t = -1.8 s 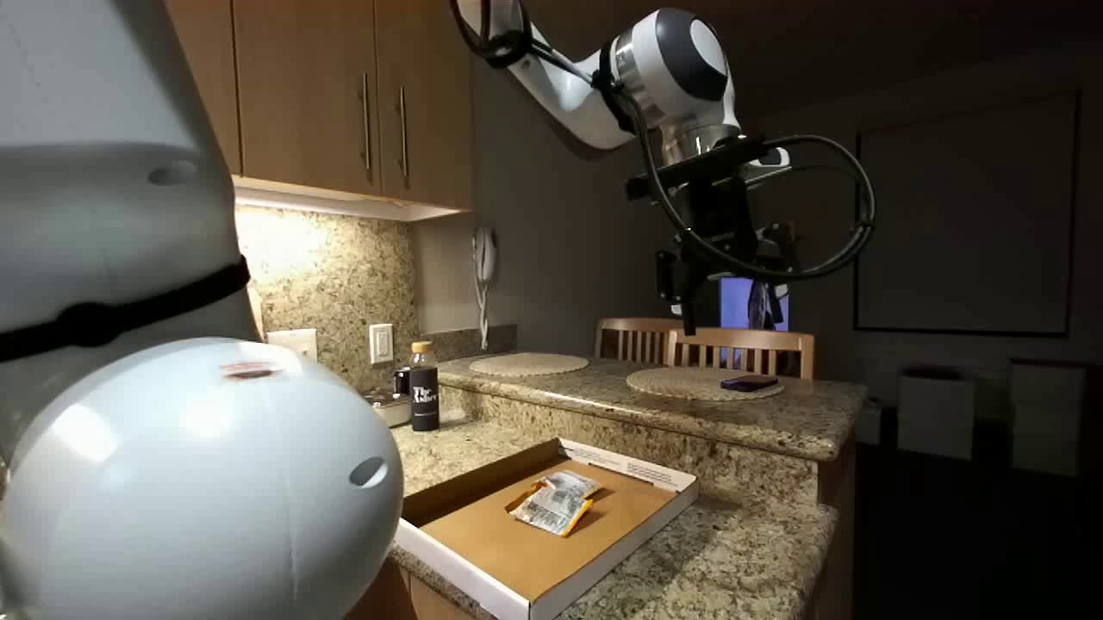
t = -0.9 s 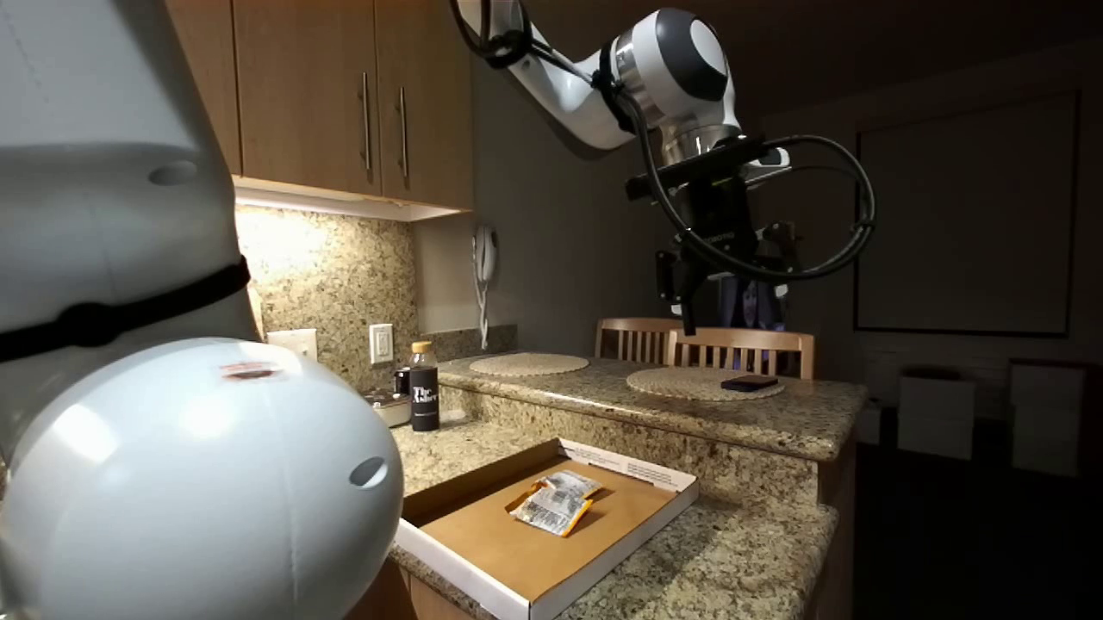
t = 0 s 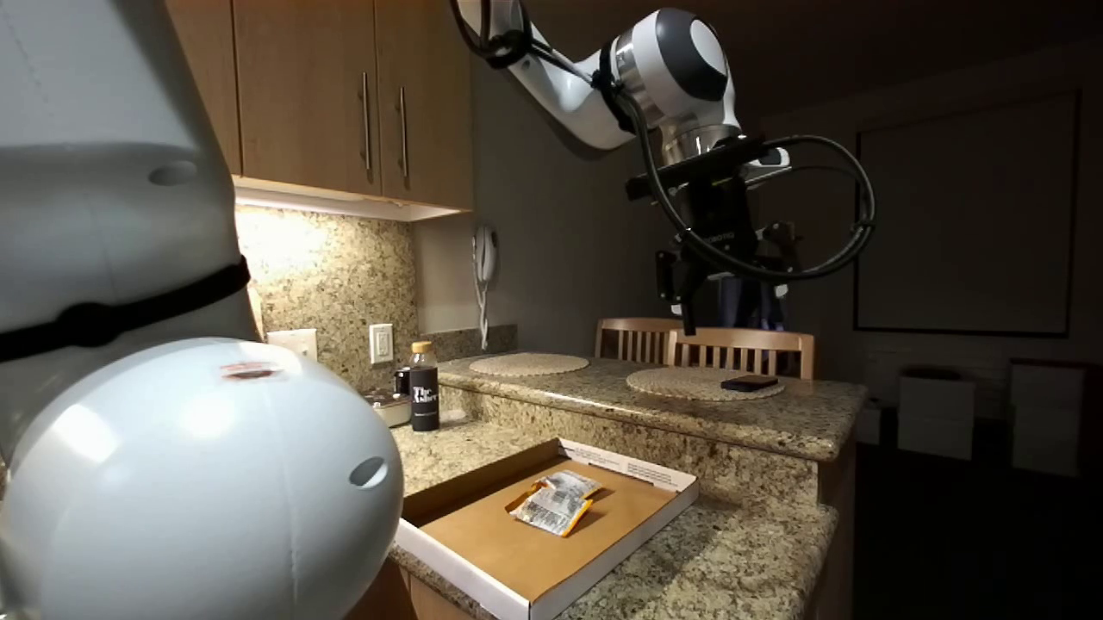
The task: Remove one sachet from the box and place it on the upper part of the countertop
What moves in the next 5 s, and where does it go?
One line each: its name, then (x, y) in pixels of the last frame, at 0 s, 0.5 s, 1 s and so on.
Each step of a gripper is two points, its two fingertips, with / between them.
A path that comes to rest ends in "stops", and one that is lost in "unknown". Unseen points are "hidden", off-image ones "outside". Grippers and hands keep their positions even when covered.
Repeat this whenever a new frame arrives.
gripper: (778, 323)/(697, 335) (778, 323)/(697, 335) (777, 323)/(697, 335) (710, 329)/(641, 341) (638, 353)/(580, 351) (581, 403)/(529, 402) (578, 445)/(528, 446) (579, 463)/(534, 464) (590, 474)/(546, 478) (587, 476)/(560, 478) (578, 478)/(573, 479)

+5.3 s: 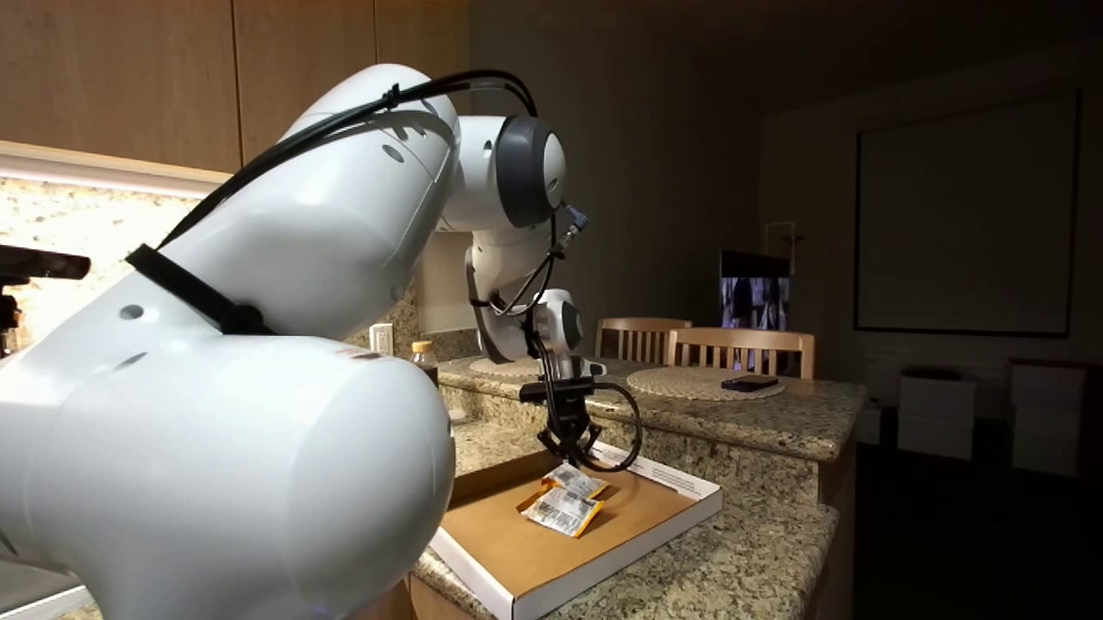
silver and yellow sachet: (574, 482) (575, 471) (569, 431) (574, 390) (596, 348) (606, 338) (625, 343) (641, 357) (654, 369) (660, 395) (660, 396)
gripper: (578, 478)/(577, 478) (579, 461)/(577, 461) (567, 415)/(565, 415) (577, 369)/(575, 370) (601, 325)/(600, 325) (606, 319)/(605, 319) (628, 321)/(627, 321) (642, 341)/(642, 342) (654, 328)/(651, 329) (666, 309)/(644, 313) (668, 309)/(631, 317)

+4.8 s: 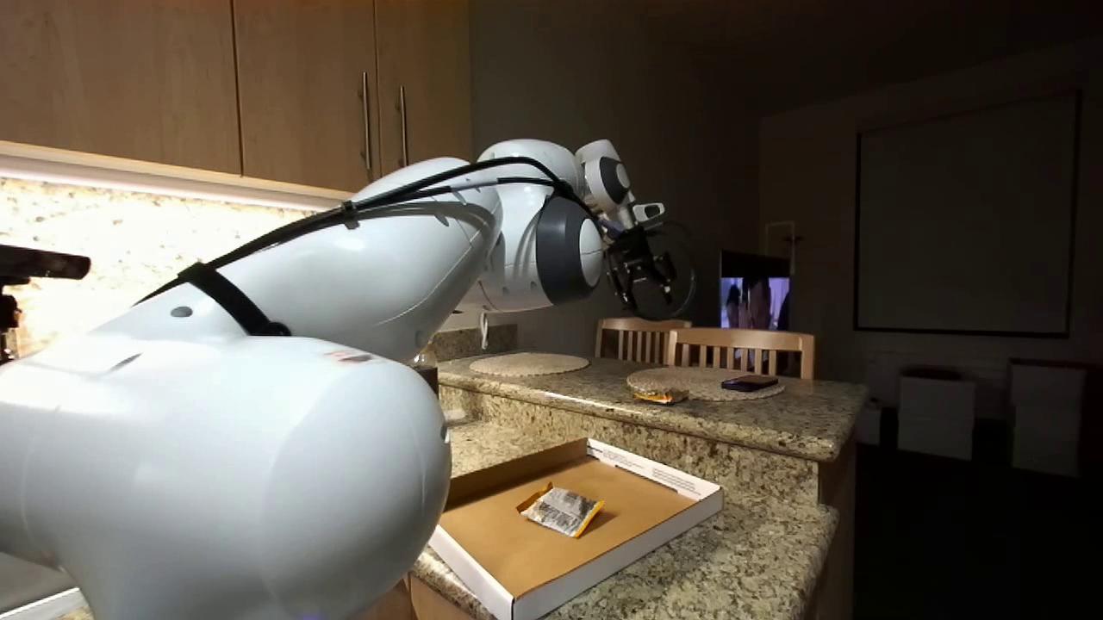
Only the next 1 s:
gripper: (670, 303)/(639, 310) (660, 322)/(621, 331) (642, 322)/(597, 329)

